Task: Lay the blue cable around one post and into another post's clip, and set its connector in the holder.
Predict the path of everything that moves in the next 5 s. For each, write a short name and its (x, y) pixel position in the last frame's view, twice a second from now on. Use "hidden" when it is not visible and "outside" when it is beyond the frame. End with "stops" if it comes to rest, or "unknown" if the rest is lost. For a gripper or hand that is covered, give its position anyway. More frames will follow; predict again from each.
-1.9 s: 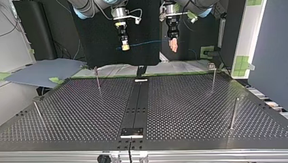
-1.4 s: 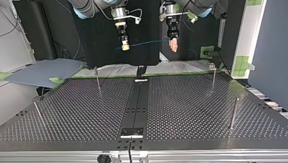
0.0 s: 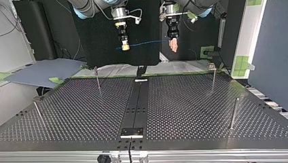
blue cable: (154, 41) (155, 40) (156, 38) (157, 36) (157, 37) (158, 39) (160, 45) (163, 55) (170, 63) (182, 69) (194, 75)
robot's left gripper: (173, 44) (173, 43) (174, 42) (174, 42) (174, 42) (175, 34) (179, 43) (183, 53) (195, 60) (208, 67) (236, 80)
robot's right gripper: (125, 47) (125, 47) (125, 47) (132, 40) (132, 38) (132, 44) (129, 57) (128, 67) (132, 73) (141, 77) (149, 80)

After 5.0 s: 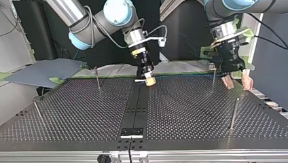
blue cable: (194, 75) (202, 80) (210, 87) (212, 93) (212, 98) (206, 102) (199, 102) (192, 101) (187, 96) (183, 90) (178, 85)
robot's left gripper: (236, 80) (257, 93) (266, 105) (276, 112) (275, 115) (258, 115) (248, 109) (240, 106) stops
robot's right gripper: (149, 80) (157, 82) (166, 85) (166, 90) (164, 95) (155, 98) (138, 95) (124, 90) (112, 80) (105, 65) (95, 55)

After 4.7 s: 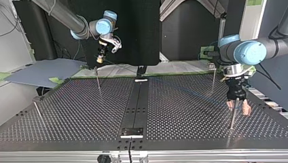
blue cable: (181, 88) (176, 83) (173, 86) (173, 79) (176, 74) (174, 77) (176, 73) (179, 68) (178, 72) (174, 79) (172, 85)
robot's left gripper: (238, 106) (237, 106) (236, 106) (235, 106) (234, 106) (233, 106) (233, 106) (232, 105) stops
robot's right gripper: (101, 59) (92, 54) (82, 61) (77, 61) (82, 61) (76, 59) (77, 62) (82, 62) (81, 63) (69, 63) (63, 60)

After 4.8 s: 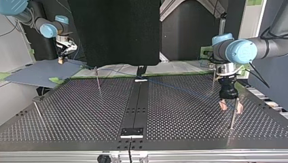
blue cable: (171, 87) (173, 82) (174, 77) (175, 78) (175, 77) stops
robot's left gripper: (230, 105) (229, 105) (229, 104) (232, 94) (246, 85) (266, 96) (271, 104) (261, 95) (253, 85) (251, 82) (250, 81)
robot's right gripper: (63, 60) (67, 61) (74, 63) (74, 63) (75, 63) (77, 63) stops

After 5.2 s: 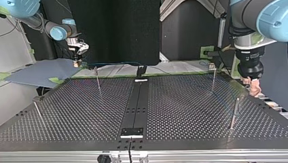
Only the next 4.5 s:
robot's left gripper: (250, 81) (241, 77) (207, 70) (186, 57) (173, 46) (159, 43) (137, 45) (121, 38) (121, 43) (123, 49)

